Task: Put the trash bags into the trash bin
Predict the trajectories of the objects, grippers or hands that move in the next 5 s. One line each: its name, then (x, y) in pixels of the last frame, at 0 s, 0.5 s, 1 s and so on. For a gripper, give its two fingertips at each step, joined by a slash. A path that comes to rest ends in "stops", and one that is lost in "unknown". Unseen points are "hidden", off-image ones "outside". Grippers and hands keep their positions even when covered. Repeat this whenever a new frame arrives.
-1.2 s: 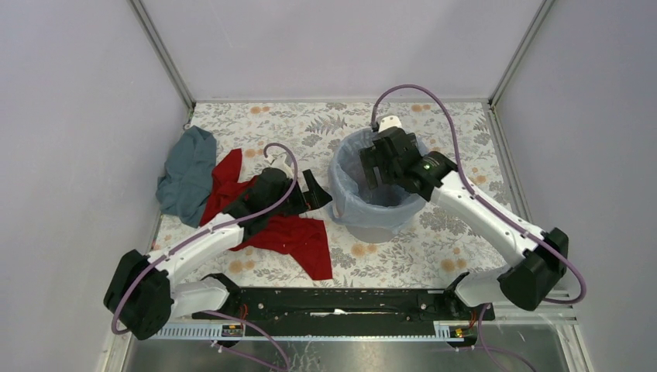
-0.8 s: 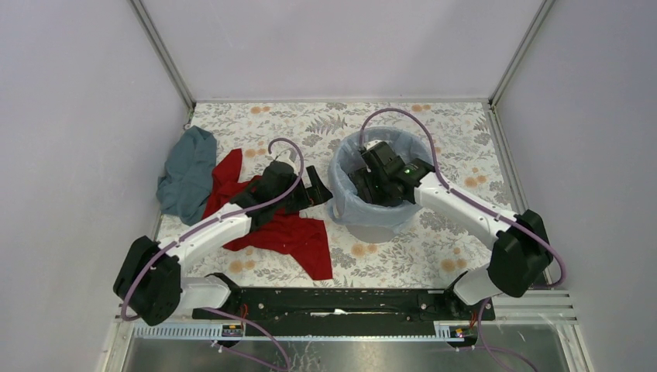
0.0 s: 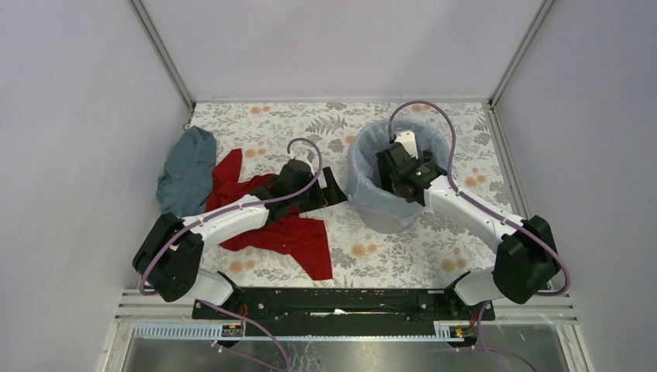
trash bin lined with blue bag: (397, 174) (393, 169) (386, 166) (385, 166) (389, 166) (390, 166) (389, 166) (389, 166) (390, 166) (394, 162) (406, 149)
robot's left gripper: (322, 204)/(346, 198) (322, 202)/(345, 196) (311, 191)/(336, 186) (312, 190)/(336, 183) (327, 200)/(348, 195) (327, 204)/(349, 199) (321, 201)/(345, 197) (299, 196)/(324, 193) (242, 189)/(266, 178) (236, 191)/(260, 180) (232, 193)/(256, 183)
robot's right gripper: (395, 183)/(425, 179) (371, 193)/(399, 187) (373, 188)/(402, 182) (375, 168)/(405, 163) (372, 182)/(400, 177) (373, 166)/(402, 169) (370, 148)/(400, 149) (340, 172)/(362, 155) (305, 240)/(326, 225) (327, 215)/(357, 219) (353, 187)/(380, 200)

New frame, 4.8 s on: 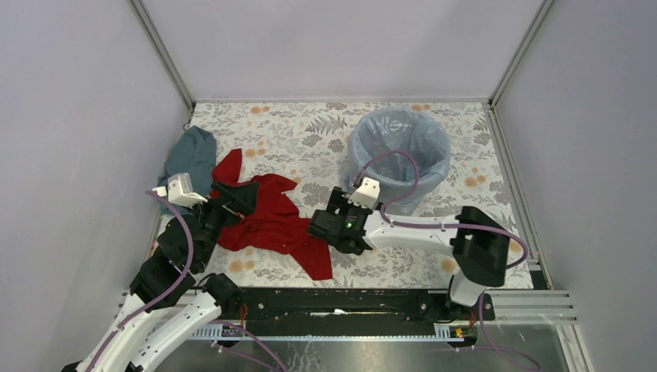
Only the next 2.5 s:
trash bin lined with blue bag: (397, 159) (418, 134) (445, 110) (454, 105) stops
robot's left gripper: (233, 193)/(257, 182) (232, 194)/(256, 184) (229, 193)/(255, 185) (232, 191)/(260, 183) (214, 161)/(245, 152) (198, 148)/(229, 138)
robot's right gripper: (340, 202)/(369, 212) (375, 172)/(399, 186) (417, 148)/(437, 164) (408, 163)/(434, 175) (426, 161)/(457, 164) (453, 153)/(488, 153)

